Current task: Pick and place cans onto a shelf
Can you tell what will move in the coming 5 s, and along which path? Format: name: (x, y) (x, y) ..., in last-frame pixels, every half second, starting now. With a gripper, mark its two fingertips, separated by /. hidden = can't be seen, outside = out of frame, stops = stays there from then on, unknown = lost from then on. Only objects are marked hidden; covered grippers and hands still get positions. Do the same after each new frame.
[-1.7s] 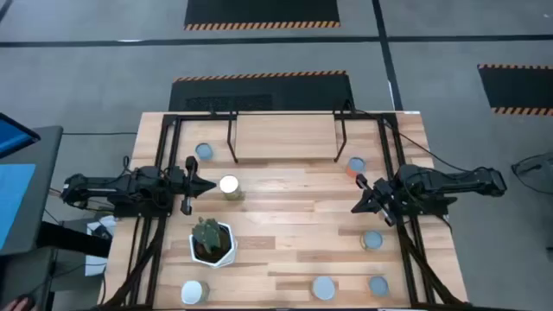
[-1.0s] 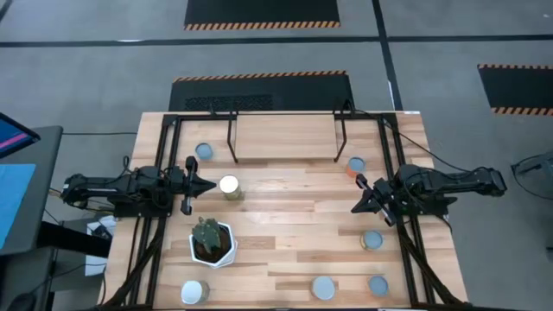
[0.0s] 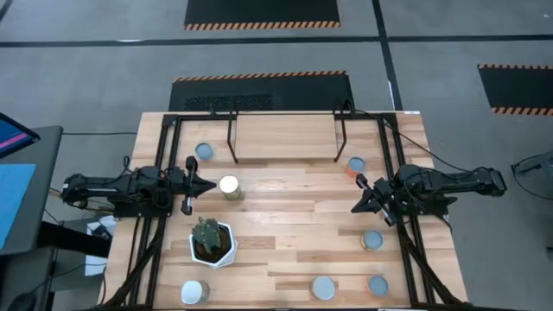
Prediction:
robot's left gripper: (216, 186)/(216, 186) (219, 188)/(219, 188) (221, 185)/(221, 185) (205, 143)/(205, 143) (189, 126)/(189, 126) (198, 132)/(198, 132) (201, 139)/(201, 139) (201, 145)/(206, 148) (193, 143)/(198, 146) (196, 146)/(201, 149) (196, 151)/(197, 151)
robot's right gripper: (353, 212)/(352, 211) (349, 198)/(349, 197) (352, 194)/(351, 192) (354, 186)/(354, 184) (358, 155)/(358, 154) (362, 143)/(363, 142) (362, 138)/(363, 136) stops

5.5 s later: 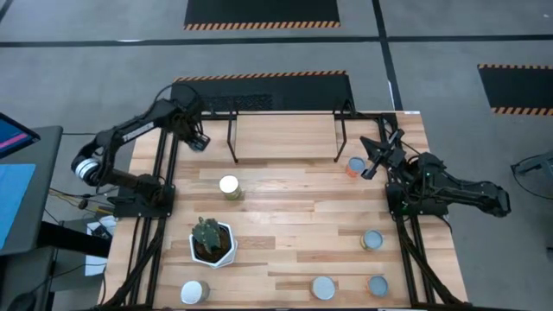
short blue can: (196, 143) (219, 111) (278, 105) (298, 126) (306, 144) (307, 147) (307, 145) (307, 144) (309, 143) (313, 142) (317, 142)
robot's left gripper: (190, 139)/(190, 139) (210, 107)/(210, 107) (274, 99)/(274, 99) (300, 119)/(300, 119) (303, 136)/(303, 136) (304, 139)/(304, 139) (299, 134)/(300, 137) (291, 143)/(291, 143) (305, 145)/(305, 145) (303, 129)/(303, 129) (306, 136)/(306, 136)

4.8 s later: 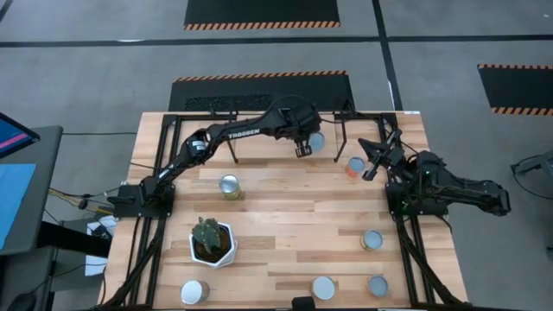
tall green can: (230, 187) (230, 187) (230, 187) (230, 187) (230, 187) (230, 187) (230, 187) (230, 187) (230, 187) (232, 188) (241, 166)
robot's left gripper: (306, 133)/(306, 133) (305, 137)/(305, 137) (316, 144)/(316, 144) (288, 138)/(288, 138) (244, 127)/(244, 127) (186, 154)/(186, 154) (223, 166)/(223, 166) (223, 164)/(226, 168) (225, 171)/(229, 175) (228, 179)/(230, 181) (245, 161)/(245, 161)

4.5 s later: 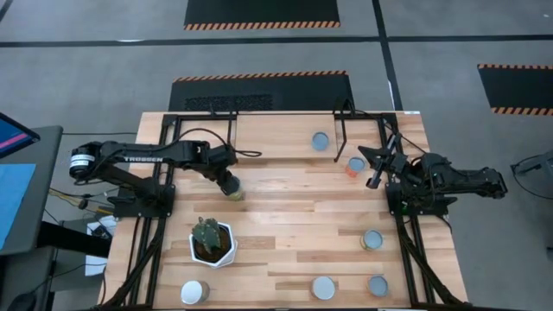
tall green can: (232, 188) (241, 166) (250, 144) (257, 126) (256, 124) (253, 122) (252, 120) (251, 120) hidden hidden (251, 120)
robot's left gripper: (228, 179)/(230, 181) (245, 161)/(245, 161) (244, 120)/(244, 120) (256, 115)/(256, 115) (253, 112)/(253, 112) (250, 109)/(250, 110) (247, 107)/(247, 107) (248, 103)/(251, 107) (281, 139)/(282, 143) (262, 192)/(263, 197) (223, 255)/(225, 259)
robot's right gripper: (358, 148)/(359, 147) (358, 148)/(359, 147) (358, 148)/(359, 147) (358, 148)/(358, 147) (358, 148)/(358, 147) (357, 149)/(358, 147) (357, 149)/(358, 147) (357, 149)/(358, 147) (357, 149)/(358, 147) (353, 154)/(354, 153) (350, 181)/(350, 180)

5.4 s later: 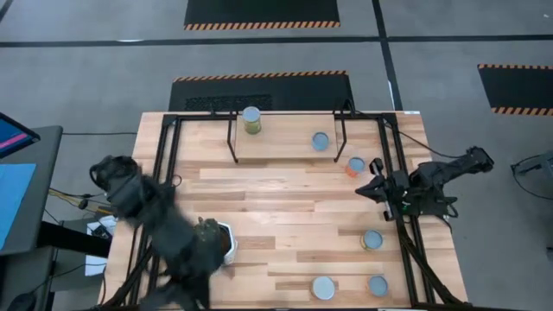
tall pale can with silver lid: hidden (194, 292) (194, 292) (194, 292) (193, 292) (193, 292) (182, 282) (172, 274) (158, 262) (169, 238) (186, 212)
robot's left gripper: outside (173, 295)/(175, 303) (172, 284)/(177, 290) (183, 277)/(188, 283) (182, 282)/(186, 288) (183, 285)/(183, 285) (168, 273)/(168, 273) (160, 267)/(160, 267) (150, 252)/(150, 252) (154, 229)/(154, 229) (175, 207)/(175, 207)

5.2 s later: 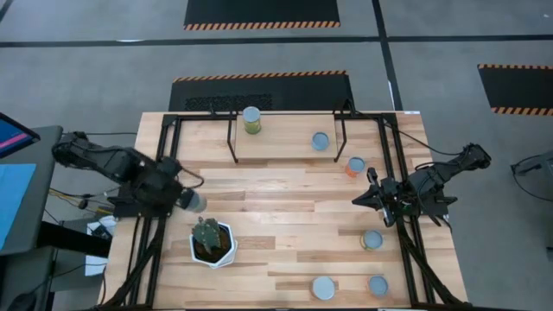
tall pale can with silver lid: (194, 201) (219, 178) (257, 155) (261, 136) (254, 140) stops
robot's left gripper: (181, 196)/(181, 196) (207, 172)/(207, 172) (251, 147)/(251, 147) (256, 127)/(256, 127) (250, 130)/(250, 130) (247, 132)/(247, 132) (248, 128)/(250, 131) (252, 126)/(255, 129) (276, 132)/(278, 136) (277, 166)/(278, 170) (273, 187)/(274, 192)
robot's right gripper: (353, 204)/(353, 202) (353, 204)/(353, 202) (354, 207)/(354, 205) (354, 210)/(354, 208) (356, 214)/(355, 213) stops

